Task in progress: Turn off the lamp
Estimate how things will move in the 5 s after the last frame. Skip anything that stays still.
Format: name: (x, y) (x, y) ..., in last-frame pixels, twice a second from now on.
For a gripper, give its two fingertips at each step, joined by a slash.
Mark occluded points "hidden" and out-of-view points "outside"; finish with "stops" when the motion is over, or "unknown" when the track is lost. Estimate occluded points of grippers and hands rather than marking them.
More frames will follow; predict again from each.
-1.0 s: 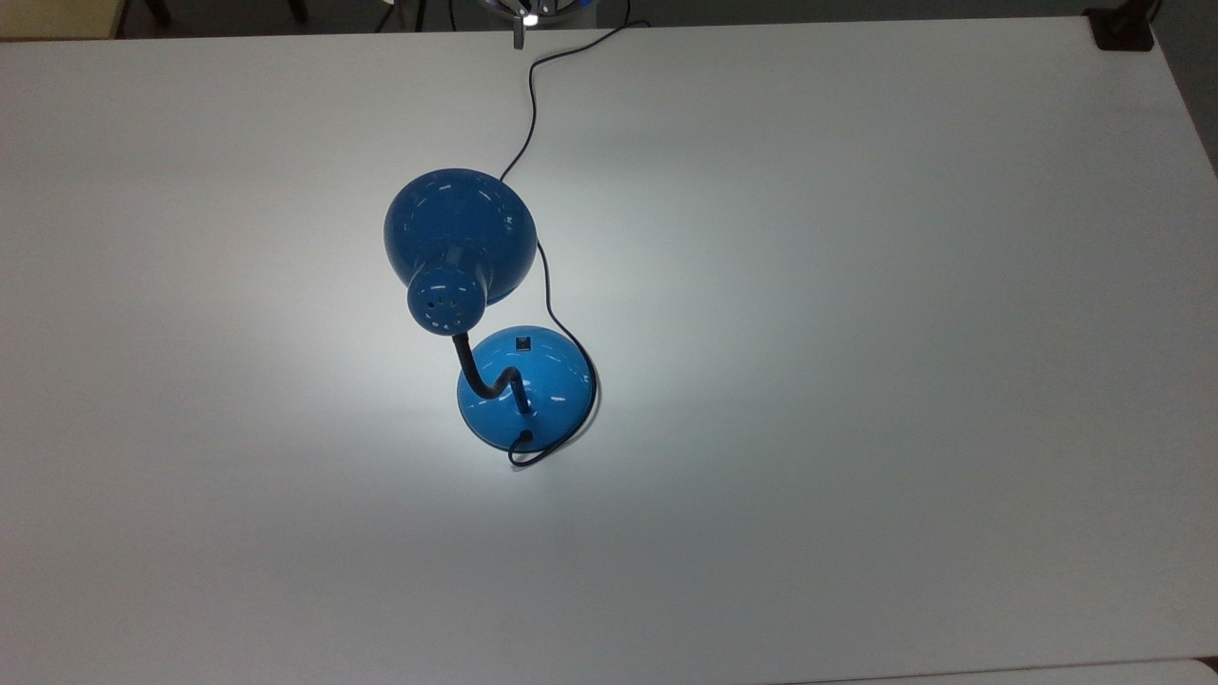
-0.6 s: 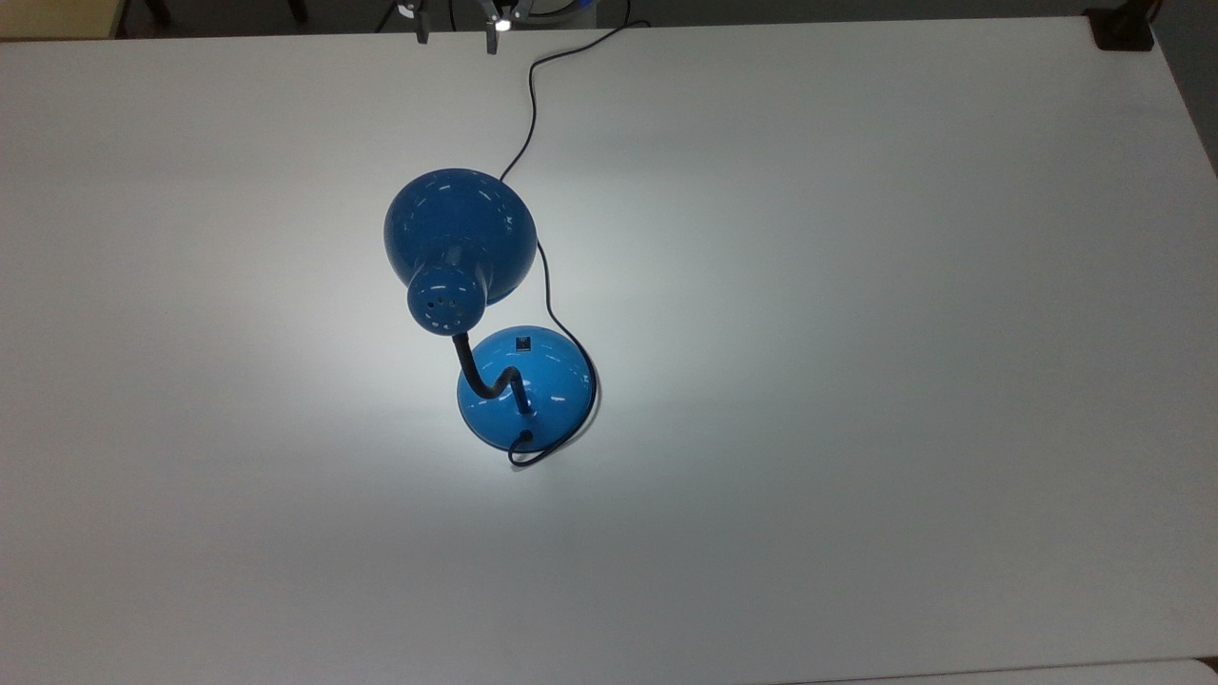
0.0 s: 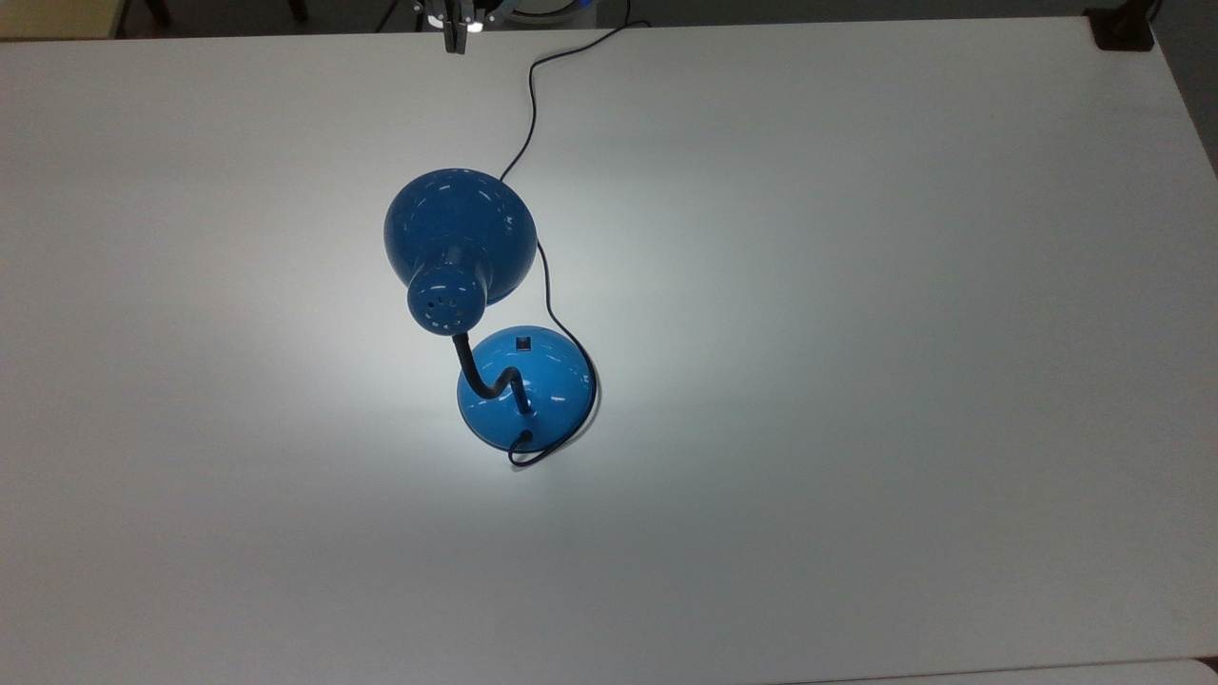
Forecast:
black robot gripper: (451, 51)/(461, 51) (467, 139)/(477, 139) (482, 234)/(491, 234) (492, 298)/(500, 298) (504, 328)/(511, 328) (512, 339)/(522, 339) (513, 333)/(522, 333) (507, 280)/(514, 282) (488, 171)/(497, 173) (466, 93)/(488, 97) (415, 67)/(513, 80)

